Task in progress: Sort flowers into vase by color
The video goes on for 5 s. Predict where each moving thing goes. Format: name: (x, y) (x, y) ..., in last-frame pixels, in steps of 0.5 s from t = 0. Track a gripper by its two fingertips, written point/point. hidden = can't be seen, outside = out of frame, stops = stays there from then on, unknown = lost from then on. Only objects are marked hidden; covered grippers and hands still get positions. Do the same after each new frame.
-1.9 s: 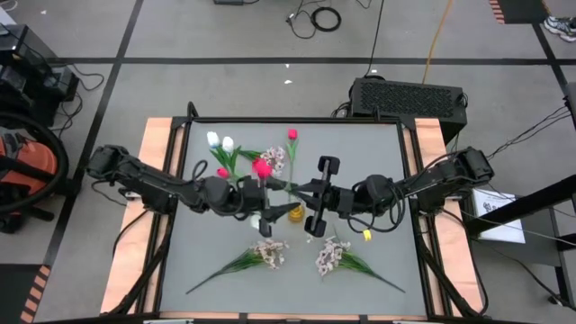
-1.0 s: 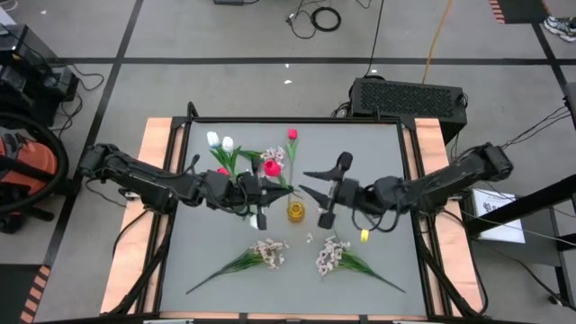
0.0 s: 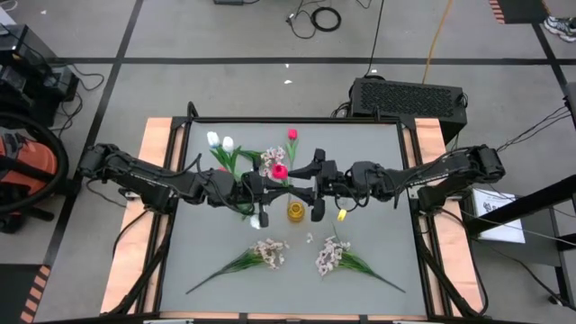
red tulip: (284, 179) (286, 170) (286, 166) (282, 170) (278, 173) (277, 173) (277, 173) (277, 173) (279, 172) stops
robot's left gripper: (293, 187)/(293, 187) (290, 184)/(291, 191) (263, 179)/(266, 198) (258, 180)/(262, 200) (258, 181)/(262, 200) (248, 181)/(250, 201) stops
robot's right gripper: (284, 187)/(285, 174) (287, 177)/(287, 176) (285, 178)/(285, 178) (282, 179)/(282, 179) (284, 189)/(287, 181) (317, 155)/(328, 146) (296, 162)/(306, 159) (289, 162)/(299, 159) (287, 163)/(297, 160) (294, 159)/(294, 159) (297, 140)/(297, 140)

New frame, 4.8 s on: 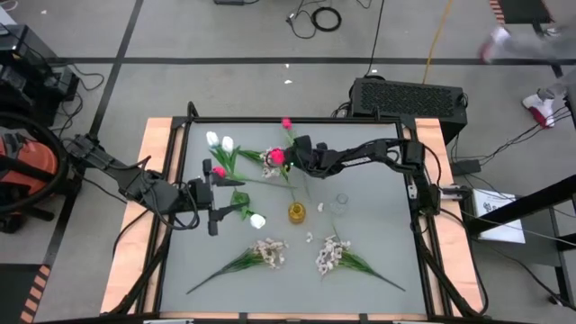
red tulip: (294, 149) (301, 160) (307, 172) (314, 183) (289, 200) (285, 203) (292, 202) (290, 194) (287, 186) (291, 181) (297, 177)
robot's left gripper: (246, 184)/(248, 203) (245, 183)/(248, 202) (250, 188)/(251, 208) (289, 203)/(290, 225) (300, 210)/(299, 233) (300, 219)/(299, 223) (287, 214)/(287, 214) (286, 215)/(286, 215) (287, 214)/(287, 214) (279, 205)/(279, 224) (265, 210)/(264, 234)
robot's right gripper: (295, 149)/(295, 149) (301, 119)/(301, 119) (322, 152)/(322, 152) (317, 192)/(317, 192) (292, 209)/(292, 209) (287, 207)/(287, 207) (284, 208)/(286, 197) (284, 208)/(285, 195) (283, 198)/(283, 197) (301, 198)/(301, 198) (302, 185)/(302, 185)

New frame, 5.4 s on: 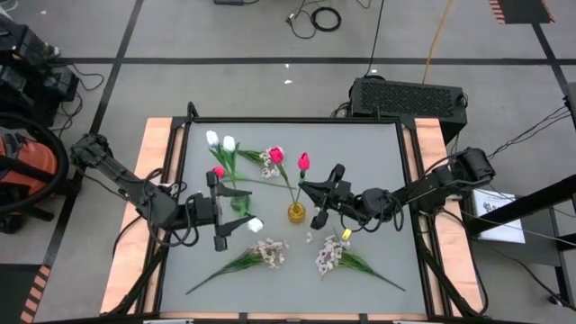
red tulip: (301, 174) (297, 176) (288, 174) stops
robot's left gripper: (253, 194)/(256, 217) (238, 180)/(247, 201) (216, 173)/(224, 190) (203, 180)/(207, 190) (216, 182)/(219, 192) (217, 185)/(221, 195) (216, 197)/(222, 207) stops
robot's right gripper: (300, 182)/(300, 182) (297, 186)/(298, 185) (304, 194)/(307, 186) (322, 203)/(325, 190) (323, 204)/(325, 191) (325, 186)/(329, 174) (313, 173)/(314, 163) (292, 181)/(291, 172) (291, 193)/(290, 184) (291, 186)/(290, 183) (297, 177)/(297, 177)

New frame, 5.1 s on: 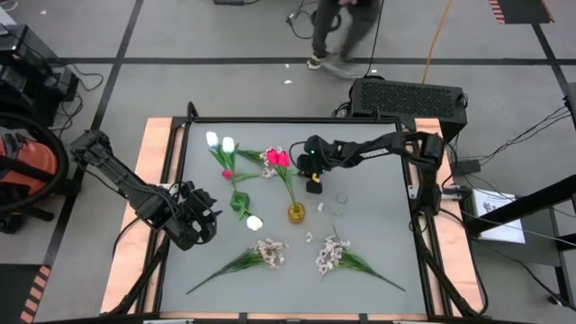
red tulip: (252, 176) (282, 171) (282, 171) (282, 171) (288, 171) (300, 159) (312, 148) (308, 156) (294, 176) (279, 196) (278, 198)
robot's left gripper: (217, 201)/(222, 212) (217, 201)/(222, 212) (218, 202)/(223, 212) (218, 201)/(222, 212) (218, 201)/(223, 212) (219, 202)/(224, 213) (228, 190)/(232, 203) (250, 182)/(255, 198) (264, 196)/(267, 212) (255, 208)/(258, 225) (255, 208)/(258, 225)
robot's right gripper: (301, 175)/(301, 175) (328, 173)/(328, 170) (297, 174)/(297, 165) (291, 177)/(291, 171) (299, 173)/(299, 173) (320, 149)/(320, 149) (335, 122)/(335, 122) (305, 183)/(305, 183) (282, 211)/(282, 211) (277, 205)/(277, 205) (282, 198)/(282, 198)

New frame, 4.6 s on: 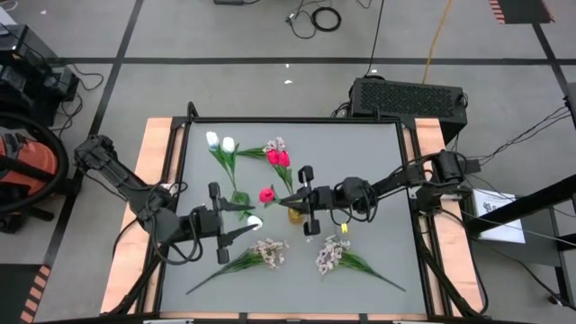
robot's left gripper: (255, 208)/(258, 225) (255, 208)/(258, 225) (255, 208)/(258, 225) (255, 210)/(258, 226) (254, 210)/(257, 226) (246, 202)/(249, 218) (240, 227)/(239, 243) (241, 244)/(240, 259) (245, 249)/(244, 264) stops
robot's right gripper: (279, 202)/(279, 202) (281, 199)/(281, 199) (277, 198)/(277, 198) (277, 198)/(277, 194) (285, 199)/(285, 189) (320, 190)/(320, 180) (346, 222)/(346, 212) (365, 260)/(367, 251) (361, 268)/(365, 253) (357, 271)/(359, 258) (358, 266)/(358, 265)

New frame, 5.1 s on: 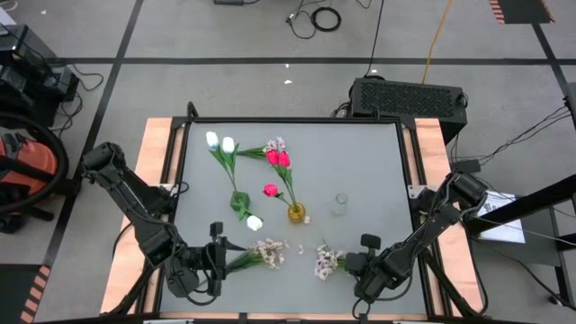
pale pink blossom sprig: (342, 263) (338, 268) (334, 198) (332, 163) (330, 154) (328, 158) (327, 166) (328, 176) (340, 176) stops
robot's right gripper: (357, 265)/(357, 264) (350, 272)/(350, 272) (348, 210)/(348, 210) (331, 170)/(331, 170) (332, 168)/(332, 167) (329, 170)/(330, 170) (328, 178)/(332, 174) (330, 187)/(335, 182) (338, 193)/(345, 185) (345, 200)/(354, 187) (351, 204)/(358, 191)

